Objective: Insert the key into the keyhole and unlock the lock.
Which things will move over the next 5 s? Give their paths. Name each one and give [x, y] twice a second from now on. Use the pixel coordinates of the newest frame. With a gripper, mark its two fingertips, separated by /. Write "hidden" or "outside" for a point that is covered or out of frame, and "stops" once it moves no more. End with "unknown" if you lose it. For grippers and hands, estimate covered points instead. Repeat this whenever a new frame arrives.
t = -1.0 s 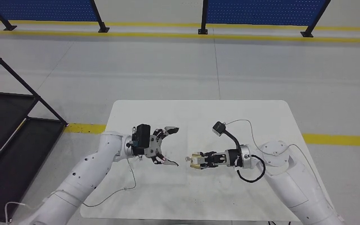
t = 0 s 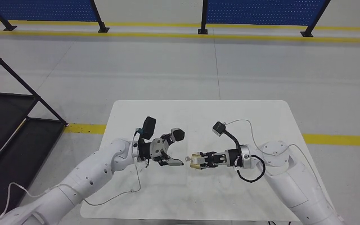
robot's left gripper: [184, 132]/[182, 166] [187, 145]/[182, 166] [185, 157]/[177, 170] [185, 153]/[181, 163] [185, 155]/[182, 163] [187, 159]/[186, 162] [188, 158]/[188, 160] [189, 159]/[189, 159] stops

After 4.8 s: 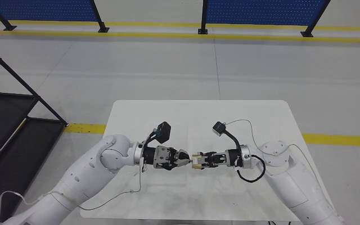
brass padlock: [204, 161] [204, 161] [204, 161] [204, 161] [204, 161] [204, 161] [204, 161] [209, 163] [212, 163] [213, 161] [214, 160]
small silver key: [192, 161] [192, 161] [192, 160] [192, 160] [192, 161] [192, 161] [192, 160] [199, 163] [204, 162] [206, 159] [208, 157]
robot's left gripper: [190, 161]/[190, 161] [191, 161]/[191, 161] [190, 160]/[191, 161] [190, 160]/[190, 160] [190, 160]/[190, 161] [190, 161]/[190, 162] [159, 135]/[168, 169] [150, 133]/[161, 170] stops
robot's right gripper: [192, 162]/[192, 162] [192, 162]/[192, 162] [192, 162]/[192, 162] [192, 162]/[192, 162] [192, 162]/[192, 162] [192, 162]/[192, 162] [192, 162]/[192, 162] [195, 163]/[195, 163] [206, 165]/[207, 165] [207, 160]/[207, 161] [209, 159]/[209, 159]

